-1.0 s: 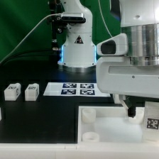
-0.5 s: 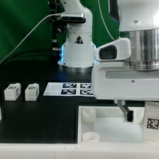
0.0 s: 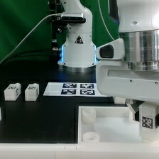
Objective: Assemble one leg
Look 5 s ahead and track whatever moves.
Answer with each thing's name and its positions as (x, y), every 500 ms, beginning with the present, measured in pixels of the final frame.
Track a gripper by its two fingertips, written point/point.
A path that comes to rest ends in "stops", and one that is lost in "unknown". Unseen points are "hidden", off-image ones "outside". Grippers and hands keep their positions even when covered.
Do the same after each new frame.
gripper: (142, 122)/(157, 125) (146, 121)/(151, 128) (148, 119)/(152, 130) (137, 120)/outside (132, 121)/outside (135, 122)/(158, 121) (140, 121)/(156, 124) (151, 120)/(154, 129) (153, 117)/(156, 132) (142, 109)/outside (141, 113)/outside

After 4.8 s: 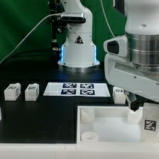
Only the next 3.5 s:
white square tabletop: (118, 127) (118, 127) (117, 126) (117, 123) (118, 121) (118, 119) (117, 123) (116, 127)
gripper: (138, 111)/outside (137, 118)/outside (144, 118)/outside (146, 118)/outside (153, 118)/(158, 127) (156, 117)/(156, 126) (155, 115)/(156, 129) outside

